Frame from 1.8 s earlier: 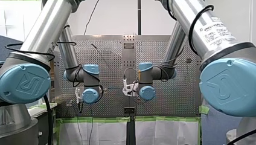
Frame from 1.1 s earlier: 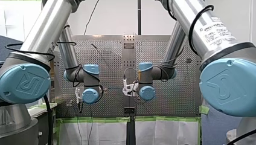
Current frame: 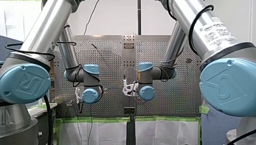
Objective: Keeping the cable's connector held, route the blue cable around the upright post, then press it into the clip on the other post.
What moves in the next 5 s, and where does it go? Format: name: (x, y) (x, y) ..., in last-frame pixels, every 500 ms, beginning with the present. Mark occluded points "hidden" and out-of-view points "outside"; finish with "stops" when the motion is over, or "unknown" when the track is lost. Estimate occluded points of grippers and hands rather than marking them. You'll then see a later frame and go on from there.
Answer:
blue cable with connector: (92, 114) (92, 114) (92, 114) (92, 114) (91, 115) (91, 115) (91, 115) (91, 116) (90, 115) (89, 111) (88, 105)
robot's left gripper: (101, 88) (101, 88) (101, 88) (101, 88) (101, 88) (100, 91) (100, 91) (100, 91) (100, 89) (97, 81) (96, 69)
robot's right gripper: (137, 85) (137, 85) (137, 85) (137, 85) (137, 85) (137, 85) (138, 86) (139, 97) (140, 99) (133, 87) (129, 70)

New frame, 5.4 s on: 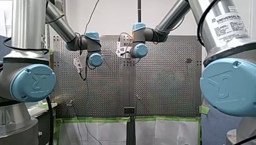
blue cable with connector: (87, 101) (84, 94) (79, 87) (75, 83) (72, 83) (74, 84) (77, 86) (81, 88) (86, 90) (90, 92) (91, 93)
robot's left gripper: (93, 58) (89, 41) (85, 27) (84, 29) (82, 35) (85, 42) (88, 53) (90, 57) (91, 59) stops
robot's right gripper: (128, 54) (127, 45) (125, 39) (122, 41) (122, 39) (122, 38) (121, 48) (122, 64) (124, 77) (125, 90) (126, 101)

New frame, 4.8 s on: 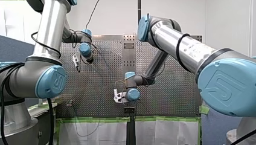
blue cable with connector: (92, 93) (89, 93) (94, 91) (94, 90) (93, 89) (94, 88) (94, 87) (94, 88) stops
robot's left gripper: (92, 60) (92, 60) (92, 60) (91, 60) (91, 60) (91, 60) (91, 60) (92, 60) (91, 63) (88, 64) (86, 61)
robot's right gripper: (126, 97) (129, 110) (137, 118) (144, 122) (148, 117) (151, 107) (153, 103) (153, 105) stops

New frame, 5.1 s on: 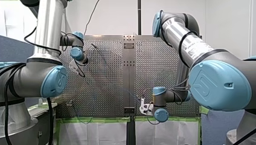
robot's left gripper: (86, 60) (87, 60) (86, 59) (86, 57) (83, 50) (82, 35) (88, 31) (90, 31) (90, 37) (89, 38) (86, 37)

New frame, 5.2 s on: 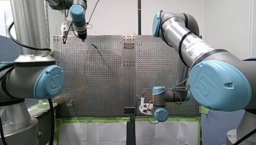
robot's left gripper: (85, 37) (84, 36) (88, 37) (97, 39) (105, 41) (107, 50) (105, 57) (104, 60) (103, 61) (103, 64) (104, 75)

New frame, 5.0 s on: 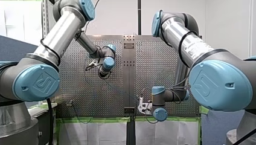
robot's left gripper: (104, 75) (106, 83) (110, 84) (115, 90) (121, 96) (126, 99) (131, 101) (130, 100) (130, 100) (132, 98) (136, 101)

